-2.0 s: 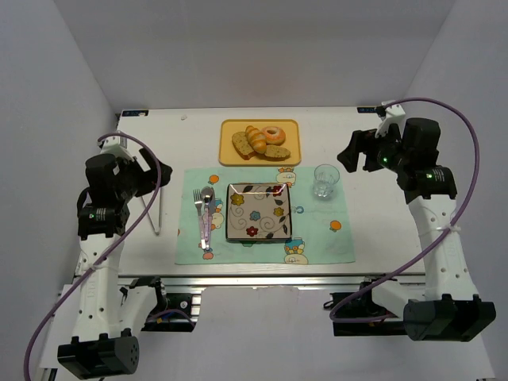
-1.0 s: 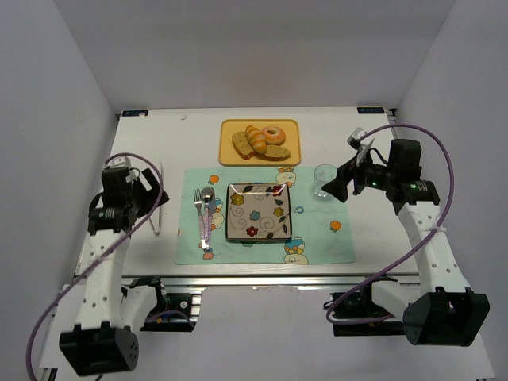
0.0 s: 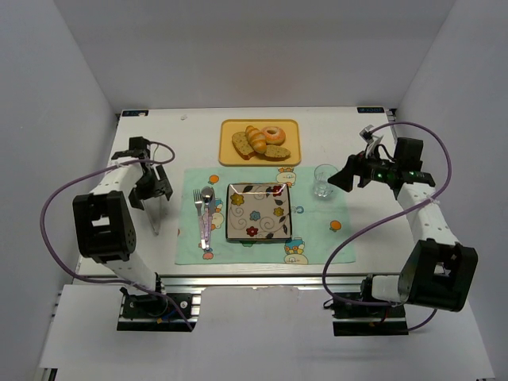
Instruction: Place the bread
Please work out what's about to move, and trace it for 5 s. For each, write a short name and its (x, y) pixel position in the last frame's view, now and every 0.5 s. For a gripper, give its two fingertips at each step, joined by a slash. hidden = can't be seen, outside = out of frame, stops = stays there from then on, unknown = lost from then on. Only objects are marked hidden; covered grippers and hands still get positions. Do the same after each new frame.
metal tongs: (154, 198) (154, 198) (156, 194) (156, 190) (157, 187) (159, 161) (173, 154) (210, 141) (227, 137) (235, 140) (239, 140)
robot's left gripper: (144, 208)/(167, 200) (149, 223)/(170, 215) (152, 216)/(170, 209) (152, 208)/(169, 203) (158, 201)/(161, 200) (162, 176)/(169, 173) (169, 166)/(177, 161) (203, 151)/(210, 149) (219, 147)/(228, 143) (228, 149)/(238, 145) (231, 150)/(241, 146)
robot's right gripper: (328, 179)/(342, 170) (327, 178)/(339, 169) (327, 178)/(338, 170) (326, 178)/(338, 169) (327, 178)/(338, 169) (326, 179)/(337, 170) (326, 180)/(336, 171) (325, 180)/(336, 171) (325, 182)/(335, 174) stops

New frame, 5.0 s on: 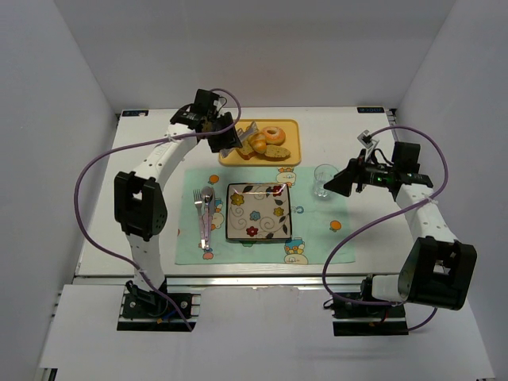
metal tongs: (239, 140) (241, 144) (241, 144) (241, 147) (240, 147) (240, 148) (238, 153) (234, 188) (239, 218) (229, 213) (177, 184)
golden croissant: (256, 139) (256, 139) (256, 139) (256, 139) (256, 139) (258, 140) (259, 144) (260, 177) (270, 212) stops
robot's left gripper: (231, 150)/(241, 146) (233, 156)/(244, 152) (235, 156)/(245, 152) (238, 156)/(244, 154) (239, 156)/(244, 154) (240, 153)/(244, 151) (236, 161)/(240, 159) (228, 202)/(233, 201) (232, 226)/(238, 226) (227, 224)/(234, 223) (180, 183)/(184, 182)

